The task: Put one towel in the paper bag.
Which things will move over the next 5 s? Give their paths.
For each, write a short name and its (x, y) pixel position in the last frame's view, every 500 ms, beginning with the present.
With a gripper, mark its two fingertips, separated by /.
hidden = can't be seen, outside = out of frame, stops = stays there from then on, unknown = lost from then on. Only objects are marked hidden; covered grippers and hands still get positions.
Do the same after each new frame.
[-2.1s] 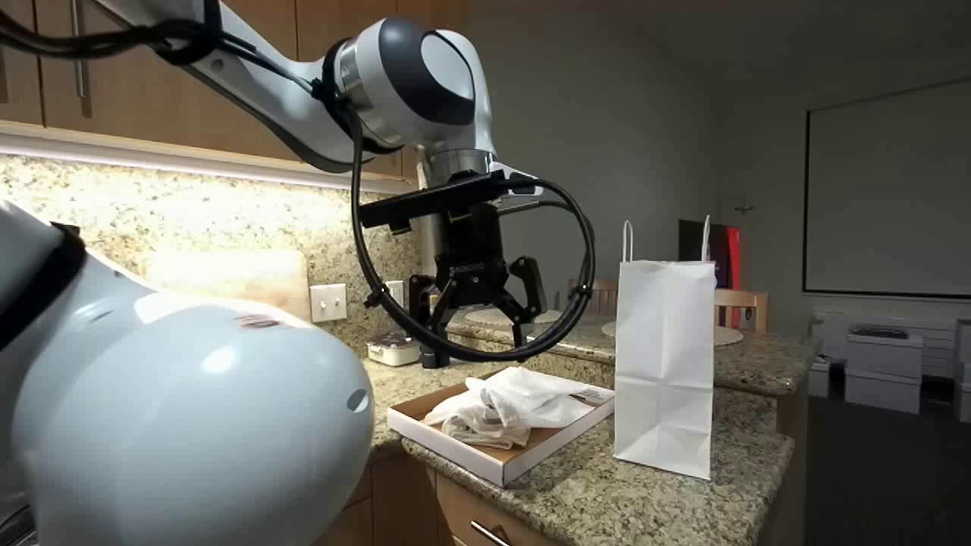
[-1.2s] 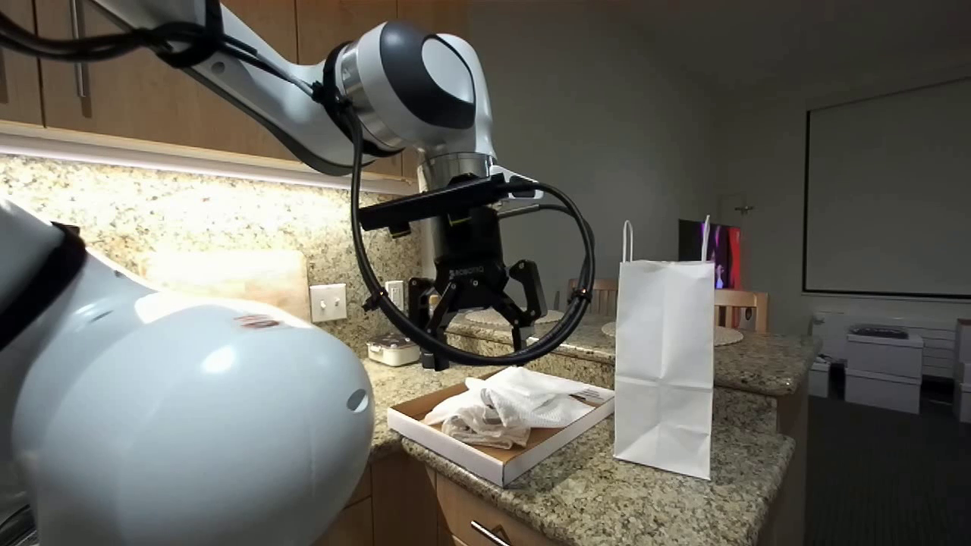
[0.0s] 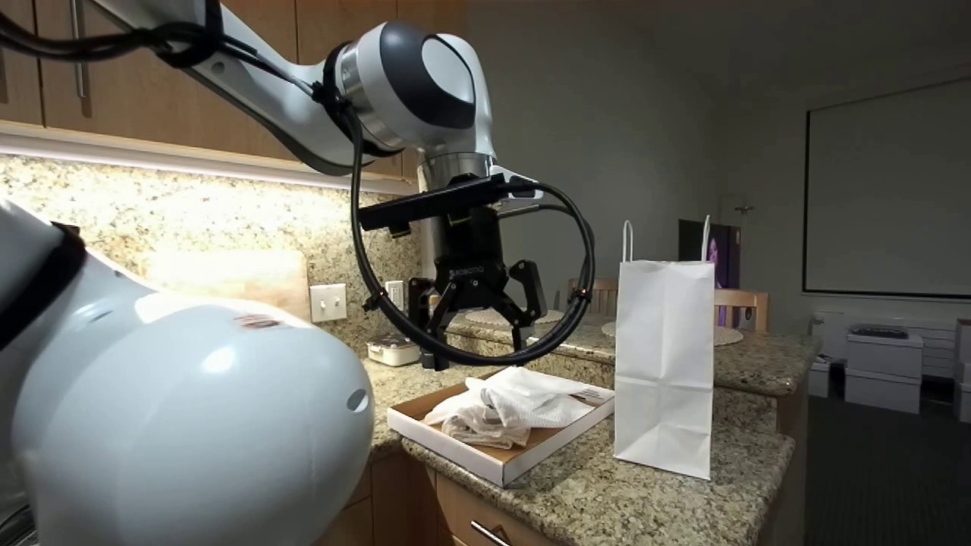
gripper: (521, 364)/(448, 370) (521, 364)/(448, 370) (506, 346)/(437, 357) (469, 290)/(412, 307) (458, 271)/(408, 287) (465, 275)/(418, 288) (481, 312)/(439, 318) (498, 360)/(459, 365) (513, 383)/(478, 392) (526, 395)/(499, 404) (519, 398)/(509, 402)

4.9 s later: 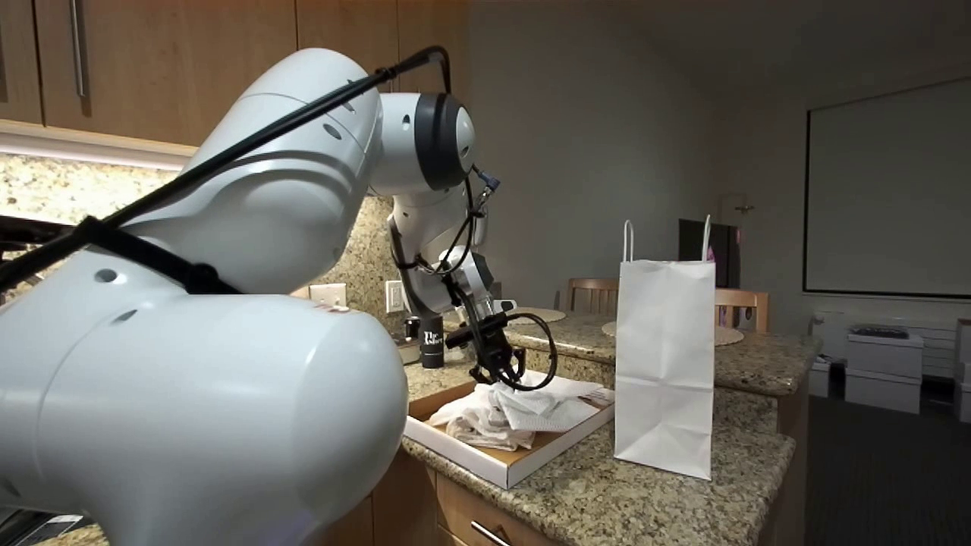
white paper towel: (528, 397) (517, 385) (506, 372) (497, 349) (495, 281) (492, 214) (507, 165) (569, 168) (631, 172) (653, 194) (655, 217)
gripper: (520, 398)/(508, 402) (515, 399)/(512, 400) (499, 380)/(496, 381) (493, 336)/(489, 336) (472, 283)/(468, 281) (457, 203)/(454, 201) (516, 122)/(512, 121) (608, 81)/(604, 79) (648, 140)/(643, 139) (651, 173)/(647, 173) (661, 198)/(657, 198)

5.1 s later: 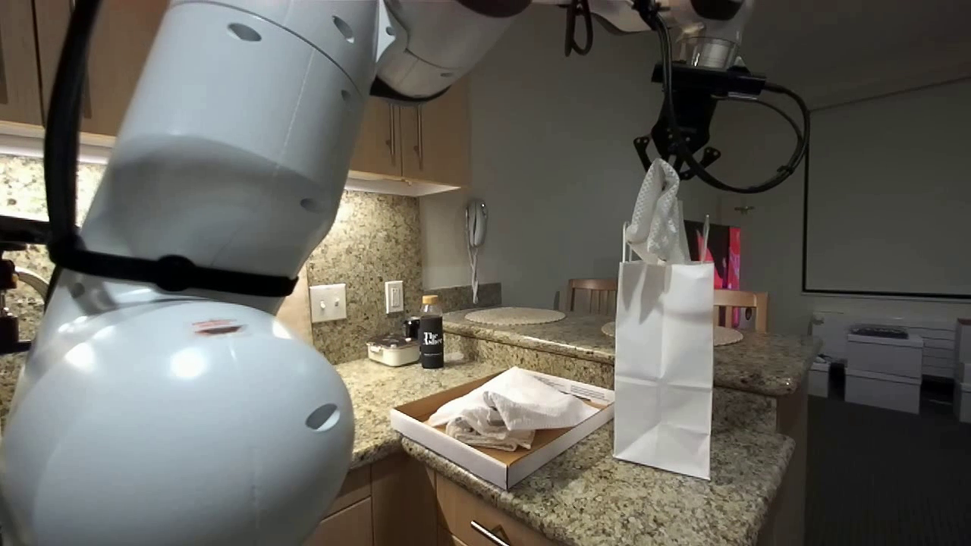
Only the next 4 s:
gripper: (661, 204)/(657, 204) (666, 229)/(663, 228) (662, 215)/(639, 213) (670, 171)/(619, 171) (657, 119)/(598, 123) (587, 104)/(535, 106) (534, 151)/(493, 150) (519, 221)/(482, 218) (506, 295)/(469, 288)

